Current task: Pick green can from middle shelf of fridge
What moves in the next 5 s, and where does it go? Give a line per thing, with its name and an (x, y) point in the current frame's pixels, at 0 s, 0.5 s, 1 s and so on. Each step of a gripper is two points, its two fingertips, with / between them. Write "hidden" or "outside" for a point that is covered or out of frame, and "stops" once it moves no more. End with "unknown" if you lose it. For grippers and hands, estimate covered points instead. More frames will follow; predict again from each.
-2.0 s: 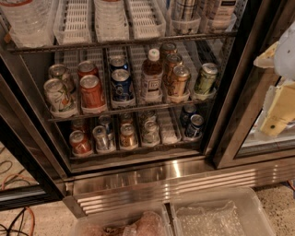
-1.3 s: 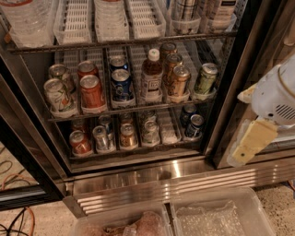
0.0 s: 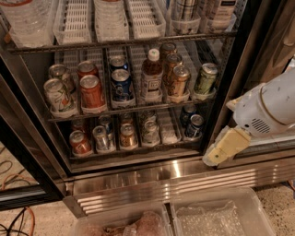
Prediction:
robot gripper: (206, 162)/(227, 105) (193, 150)/(227, 105) (180, 138)/(224, 103) (179, 134)/(227, 101) (176, 127)/(227, 100) (174, 118)/(229, 97) (174, 114)/(232, 94) (172, 112)/(230, 94) (170, 115)/(229, 97) (164, 115)/(221, 101) (163, 113)/(220, 100)

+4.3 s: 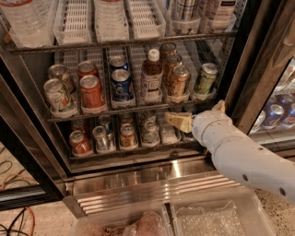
robot gripper: (165, 116)/(222, 101) (163, 114)/(220, 100) (162, 111)/(220, 98) (162, 108)/(219, 95) (161, 104)/(218, 91) (167, 100)/(215, 90) (174, 96)/(216, 88) (183, 91)/(221, 87) (189, 87)/(221, 85) (191, 85)/(217, 84) (191, 83)/(215, 82)

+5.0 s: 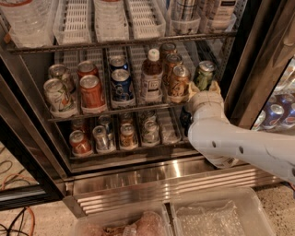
green can: (203, 77) (204, 78) (204, 79) (204, 79) (203, 78) (205, 78) (205, 75) (205, 73) (206, 78) (206, 82) (206, 84)
robot gripper: (191, 83)/(215, 82) (188, 80)/(218, 79) (188, 80)/(218, 78) (190, 80)/(217, 78) (190, 80)/(217, 78) (191, 80)/(217, 78) (191, 77)/(219, 74) (192, 75)/(221, 72) (192, 82)/(222, 76) (193, 87)/(222, 79) (192, 91)/(221, 81)

